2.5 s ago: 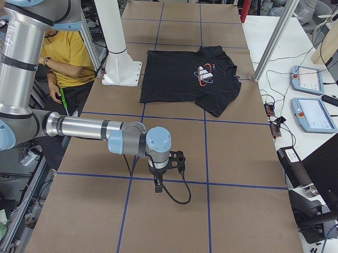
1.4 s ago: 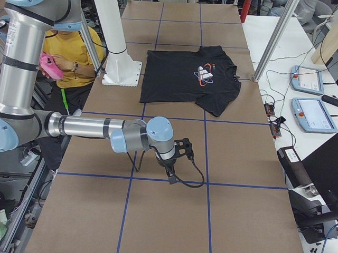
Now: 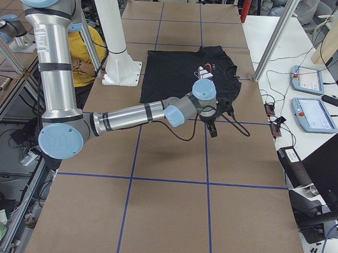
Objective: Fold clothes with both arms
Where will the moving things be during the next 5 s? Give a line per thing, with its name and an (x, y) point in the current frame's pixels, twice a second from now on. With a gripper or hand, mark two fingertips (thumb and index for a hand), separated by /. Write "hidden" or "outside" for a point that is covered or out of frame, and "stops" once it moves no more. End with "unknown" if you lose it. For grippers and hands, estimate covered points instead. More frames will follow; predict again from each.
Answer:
pink plush toy: hidden (58, 52) (57, 55) (55, 59) (55, 60) (56, 60) (57, 60) (58, 59) (59, 58) (59, 58) (56, 62)
hand on the left: outside (54, 60)/(58, 64) (53, 62)/(56, 67) (51, 64)/(54, 70) (50, 64)/(54, 70) (50, 63)/(54, 69) (50, 62)/(54, 69) (50, 63)/(54, 69) (50, 63)/(54, 70) (49, 65)/(53, 72) (47, 68)/(51, 75)
hand on the right: outside (61, 48)/(56, 45) (61, 50)/(55, 48) (60, 51)/(53, 52) (59, 51)/(52, 53) (59, 51)/(51, 54) (59, 50)/(50, 54) (59, 52)/(49, 56) (59, 55)/(48, 59) (59, 57)/(48, 63) (59, 61)/(51, 66)
robot's left gripper: (210, 3)/(204, 6) (212, 9)/(207, 11) (212, 13)/(206, 15) stops
robot's right gripper: (207, 120)/(212, 135) (216, 103)/(219, 117) (219, 107)/(221, 120) (217, 110)/(218, 118) (217, 110)/(218, 117) (217, 113)/(217, 115) (219, 111)/(219, 112) (224, 96)/(224, 96) (224, 80)/(224, 80) (224, 80)/(224, 80) (223, 76)/(223, 81)

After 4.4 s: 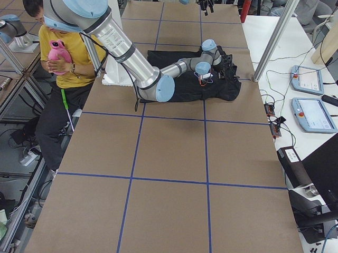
pink plush toy: (60, 57) (57, 61) (53, 64) (52, 65) (52, 60) (53, 59) (53, 60) (54, 62) (54, 64) (55, 68) (55, 71)
hand on the left: (50, 64)/(54, 71) (48, 67)/(52, 74) (45, 70)/(50, 78) (44, 70)/(48, 78) (45, 64)/(48, 71) (45, 61)/(48, 68) (45, 61)/(48, 68) (44, 61)/(48, 68) (45, 62)/(48, 70) (47, 64)/(49, 73) (48, 66)/(50, 75)
hand on the right: (59, 56)/(47, 62) (59, 60)/(50, 65) (59, 64)/(54, 69) (59, 64)/(56, 70) (61, 55)/(54, 65) (61, 52)/(53, 62) (61, 52)/(53, 60) (60, 53)/(52, 58) (61, 57)/(53, 62) (63, 62)/(55, 69) (65, 68)/(56, 76)
robot's left gripper: (212, 14)/(206, 17) (212, 14)/(206, 17) (216, 16)/(211, 19) (223, 27)/(220, 31) (225, 33)/(223, 38) (223, 39)/(222, 45) (222, 42)/(221, 47) (222, 44)/(221, 47) (221, 44)/(221, 47) stops
robot's right gripper: (224, 79)/(224, 80) (223, 78)/(223, 81) (225, 72)/(224, 81) (226, 81)/(228, 91) (220, 100)/(224, 112) (219, 103)/(223, 116) stops

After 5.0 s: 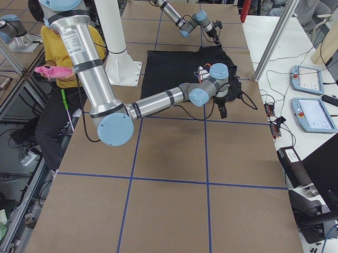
pink plush toy: (55, 72) (53, 70) (51, 69) (51, 70) (52, 68) (54, 65) (53, 61) (51, 57) (51, 60) (50, 64) (50, 67)
hand on the left: (48, 66)/(50, 75) (45, 69)/(49, 76) (42, 71)/(49, 77) (41, 73)/(49, 78) (39, 69)/(45, 75) (35, 62)/(38, 70) (33, 58)/(33, 65) (32, 53)/(29, 60) (33, 58)/(34, 65) (35, 63)/(39, 70) (37, 69)/(44, 75)
hand on the right: (65, 69)/(57, 76) (65, 67)/(57, 75) (65, 66)/(57, 74) (66, 66)/(58, 76) (67, 64)/(60, 72) (67, 61)/(61, 66) (65, 56)/(61, 61) (62, 52)/(60, 56) (63, 55)/(59, 62) (63, 60)/(57, 68) (64, 65)/(56, 75)
robot's left gripper: (220, 47)/(220, 47) (220, 47)/(220, 47) (221, 46)/(221, 46) (222, 46)/(222, 46) (219, 52)/(219, 52) (218, 61)/(218, 62) (219, 62)/(219, 62) (217, 50)/(217, 53) (204, 36)/(201, 37) (191, 30)/(188, 31) (175, 38)/(174, 39)
robot's right gripper: (219, 105)/(223, 118) (219, 105)/(223, 117) (219, 105)/(223, 117) (219, 104)/(223, 117) (219, 104)/(223, 117) (219, 105)/(223, 117) (219, 105)/(223, 117) (219, 101)/(222, 113) (208, 93)/(209, 106) (184, 87)/(183, 100) (166, 84)/(165, 96)

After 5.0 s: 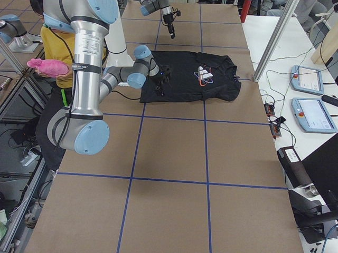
hand on the left: (37, 70)/(44, 76) (39, 70)/(46, 77) (41, 71)/(47, 77) (42, 71)/(49, 77) (44, 71)/(51, 76) (47, 70)/(53, 76) (46, 71)/(53, 76) (44, 73)/(51, 78) (43, 73)/(50, 79) (43, 71)/(49, 77) (44, 69)/(49, 76)
hand on the right: (64, 65)/(56, 75) (66, 65)/(57, 74) (67, 65)/(58, 73) (68, 65)/(59, 72) (68, 66)/(58, 72) (68, 66)/(58, 72) (67, 66)/(58, 73) (66, 66)/(57, 74) (66, 68)/(57, 75) (66, 72)/(57, 77) (66, 76)/(57, 80)
robot's left gripper: (174, 39)/(173, 40) (163, 45)/(163, 47) (156, 47)/(155, 49) (151, 50)/(150, 52) stops
robot's right gripper: (165, 84)/(163, 96) (156, 84)/(154, 95) (154, 83)/(152, 94) (154, 82)/(152, 94) (154, 82)/(152, 93) (154, 81)/(151, 92) (154, 81)/(152, 92) (154, 82)/(151, 93) (150, 85)/(147, 96) (143, 89)/(141, 99) (141, 95)/(140, 103)

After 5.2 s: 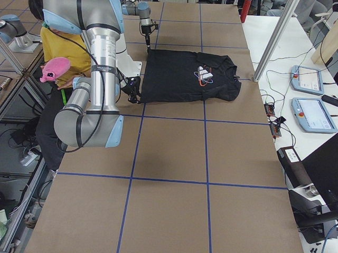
black printed T-shirt: (190, 77) (190, 77) (190, 77) (190, 77) (190, 77) (190, 77) (189, 77) (189, 77) (187, 75) (180, 72) (173, 68)
pink plush toy: (55, 69) (60, 73) (62, 75) (59, 72) (58, 72) (58, 72) (58, 71) (58, 71) (57, 70) (55, 71) (52, 71)
hand on the left: (44, 69)/(49, 75) (56, 68)/(53, 75) (61, 68)/(56, 75) (51, 69)/(54, 76) (45, 67)/(53, 75) (45, 63)/(53, 73) (45, 63)/(53, 73) (45, 63)/(53, 72) (45, 62)/(53, 72) (44, 61)/(51, 71) (44, 60)/(49, 69)
hand on the right: (66, 77)/(57, 81) (70, 77)/(62, 82) (73, 76)/(65, 82) (70, 74)/(64, 79) (67, 70)/(61, 75) (63, 66)/(57, 72) (64, 66)/(57, 71) (65, 65)/(58, 71) (64, 65)/(57, 70) (62, 64)/(55, 67) (59, 63)/(53, 65)
robot's left gripper: (149, 51)/(149, 51) (149, 51)/(149, 51) (149, 51)/(149, 51) (149, 51)/(149, 51) (149, 51)/(149, 51) (149, 51)/(149, 51) (149, 51)/(149, 51) (149, 51)/(149, 51) (148, 48)/(148, 48) (151, 36)/(151, 36) (145, 24)/(145, 24)
robot's right gripper: (141, 96)/(139, 104) (141, 98)/(140, 104) (142, 98)/(141, 103) (145, 99)/(144, 104) (145, 99)/(144, 104) (144, 99)/(143, 104) (143, 100)/(143, 103) (143, 99)/(142, 100) (142, 92)/(142, 93) (141, 77)/(141, 77) (126, 67)/(126, 67)

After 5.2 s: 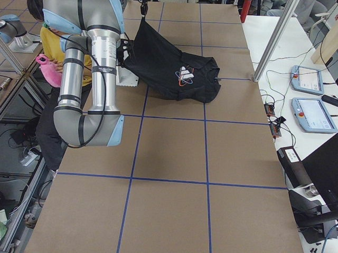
black printed T-shirt: (171, 67) (173, 69) (176, 72) (179, 74) (181, 74) (183, 75) (185, 76) stops
pink plush toy: (51, 71) (54, 70) (58, 69) (61, 68) (61, 76) (60, 83) (58, 93) (53, 105) (49, 115) (50, 114) (51, 113)
hand on the left: (43, 60)/(48, 69) (45, 61)/(52, 70) (47, 63)/(55, 71) (49, 64)/(59, 72) (51, 72)/(55, 80) (53, 81)/(52, 88) (53, 89)/(49, 96) (54, 98)/(48, 103) (53, 106)/(46, 110) (49, 106)/(44, 111) (45, 107)/(42, 111)
hand on the right: (58, 62)/(53, 64) (61, 63)/(55, 66) (64, 64)/(57, 67) (68, 64)/(60, 69) (67, 71)/(61, 77) (66, 78)/(62, 86) (64, 87)/(62, 96) (60, 98)/(61, 107) (57, 108)/(59, 117) (60, 108)/(60, 117) (63, 108)/(62, 117)
robot's left gripper: (140, 21)/(140, 21) (142, 20)/(142, 20) (165, 29)/(165, 29) (183, 35)/(183, 35) (191, 37)/(191, 37) (201, 42)/(201, 42) (206, 48)/(206, 48) (207, 52)/(207, 52) (208, 52)/(208, 52) (209, 51)/(209, 51) (211, 49)/(211, 49)
robot's right gripper: (119, 64)/(119, 64) (124, 64)/(124, 64) (142, 65)/(142, 65) (161, 67)/(160, 67) (176, 68)/(175, 68) (191, 73)/(191, 74) (203, 80)/(203, 80) (207, 88)/(207, 88) (208, 90)/(207, 90) (206, 93)/(206, 94) (206, 95)/(206, 95)

